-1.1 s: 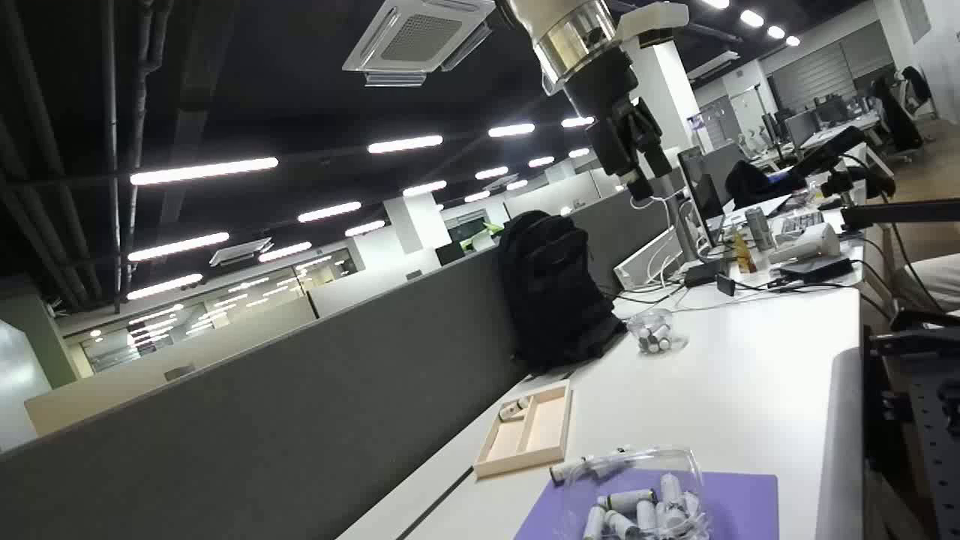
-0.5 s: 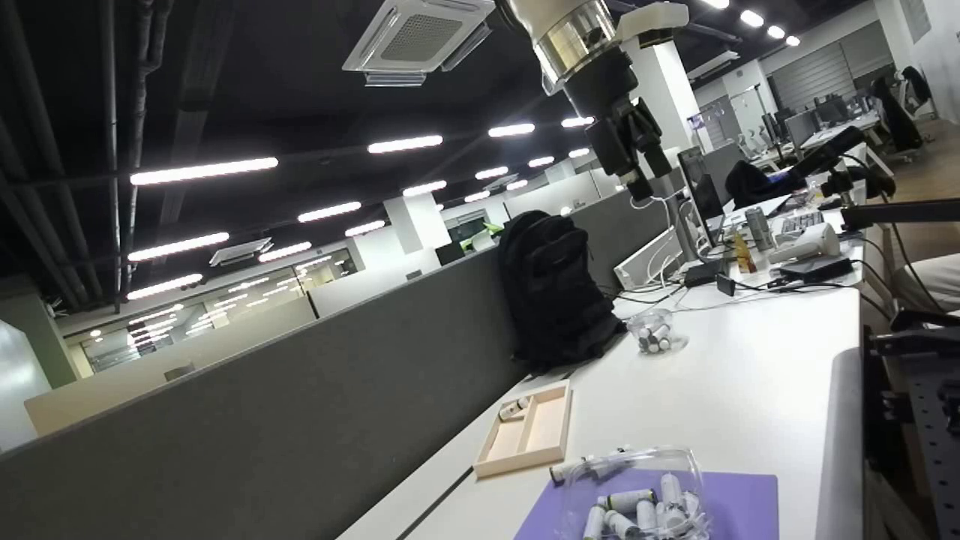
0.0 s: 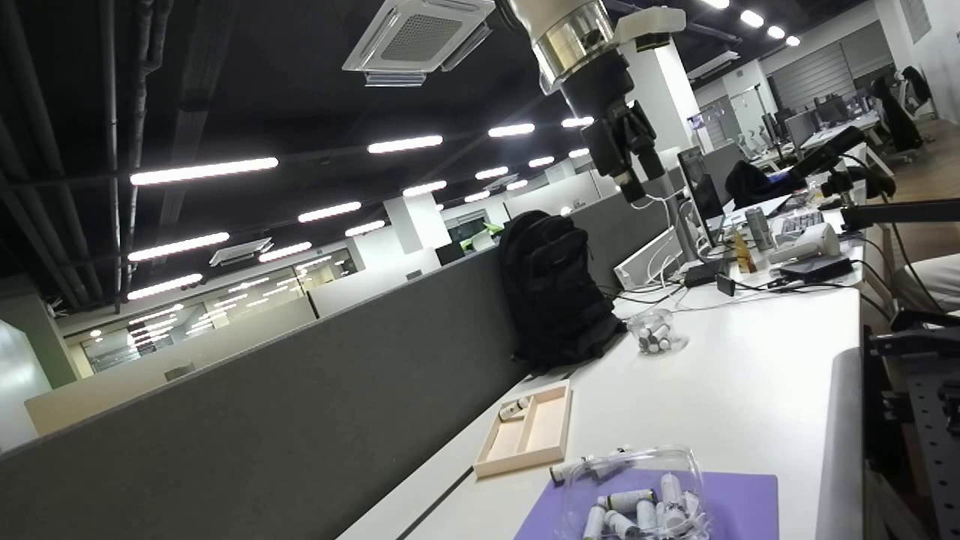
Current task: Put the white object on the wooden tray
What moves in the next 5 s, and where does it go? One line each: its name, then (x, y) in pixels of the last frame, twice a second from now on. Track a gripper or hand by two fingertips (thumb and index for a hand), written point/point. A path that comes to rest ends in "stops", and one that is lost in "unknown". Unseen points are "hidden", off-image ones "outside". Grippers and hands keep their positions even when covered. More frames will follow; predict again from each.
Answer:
gripper: (653, 178)/(636, 198) (607, 216)/(597, 227) (570, 252)/(575, 260) (548, 259)/(557, 271) (543, 327)/(564, 335) (582, 382)/(607, 381) (598, 396)/(625, 398) (590, 401)/(617, 410) (593, 422)/(621, 438) (603, 444)/(629, 460) (611, 462)/(621, 468)

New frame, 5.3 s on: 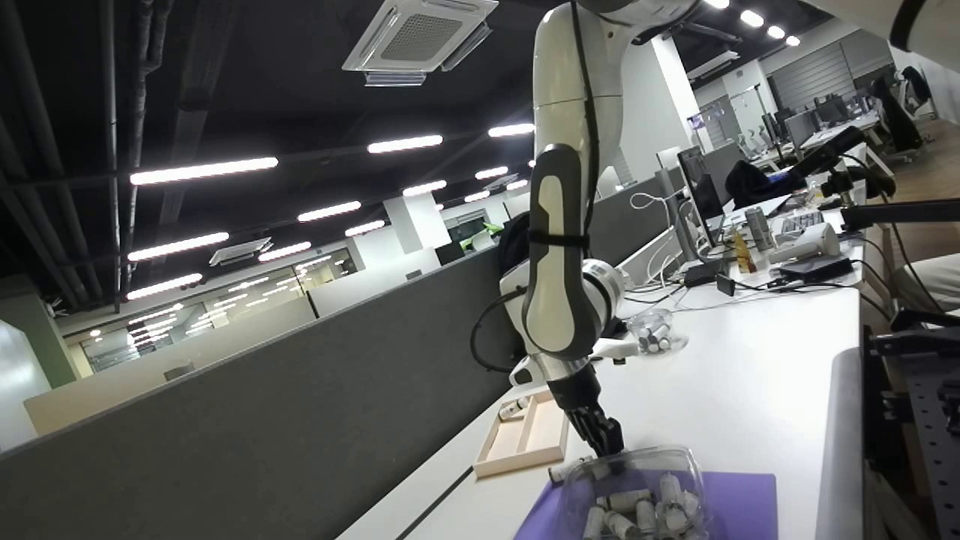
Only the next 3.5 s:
small white cylinder with dark band: (609, 463) (578, 430) (559, 395) (551, 397) (544, 396) (547, 402) (545, 413) (538, 432)
operator's hand: outside (951, 141)/(941, 162) (915, 174)/(898, 189) (900, 180)/(885, 194) outside (953, 159)/(939, 172) stops
gripper: (608, 463)/(617, 469) (579, 431)/(586, 437) (563, 398)/(567, 402) (558, 397)/(560, 400) (546, 400)/(547, 402) (550, 405)/(550, 407) (553, 417)/(554, 420) (540, 421)/(541, 425)

